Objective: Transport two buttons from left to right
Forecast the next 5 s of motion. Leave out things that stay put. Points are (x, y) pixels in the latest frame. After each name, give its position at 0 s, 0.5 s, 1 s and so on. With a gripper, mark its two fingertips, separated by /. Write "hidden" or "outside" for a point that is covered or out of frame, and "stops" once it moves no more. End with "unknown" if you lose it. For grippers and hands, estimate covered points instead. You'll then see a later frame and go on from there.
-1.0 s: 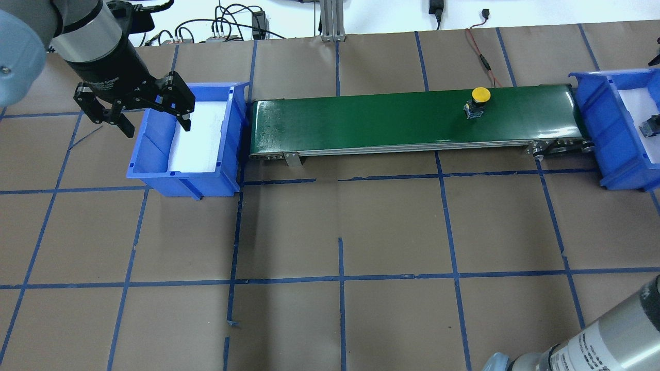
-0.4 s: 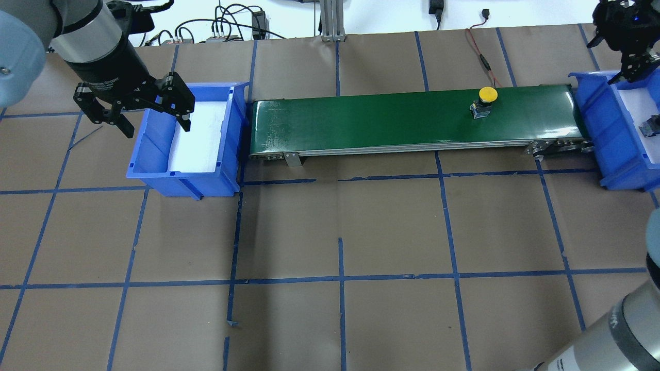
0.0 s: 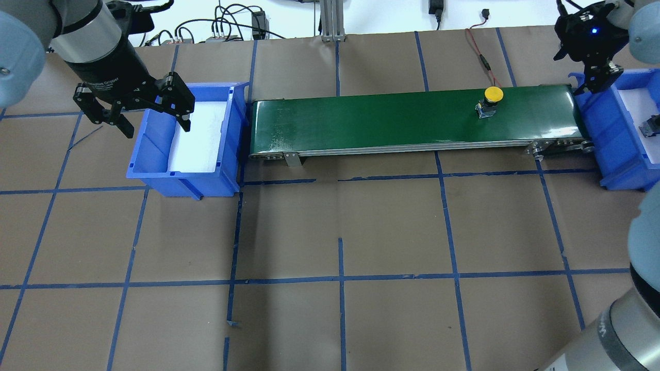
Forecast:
yellow-capped push button: (490, 102) (495, 101) (501, 101) (507, 101) (514, 100) (518, 100) (522, 99) (557, 95) (606, 90) (647, 87) (643, 97)
robot's right gripper: (579, 90)/(561, 57) (567, 101)/(550, 68) (555, 110)/(541, 78) (546, 111)/(533, 79) (535, 106)/(521, 75) (527, 108)/(513, 78) (528, 111)/(515, 84) (528, 103)/(522, 91) (607, 77)/(601, 63) (647, 99)/(642, 86) (626, 130)/(620, 117)

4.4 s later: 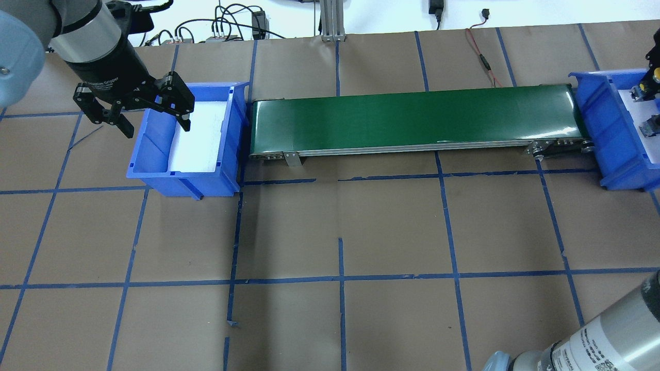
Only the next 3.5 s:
yellow-capped push button: (648, 86) (643, 96) (639, 106) (635, 114) stops
robot's right gripper: (650, 95)/(645, 81) (627, 127)/(622, 115) (640, 133)/(628, 105) outside (626, 95)/(632, 58) (506, 94)/(537, 65) (455, 93)/(503, 79) (448, 90)/(499, 81)

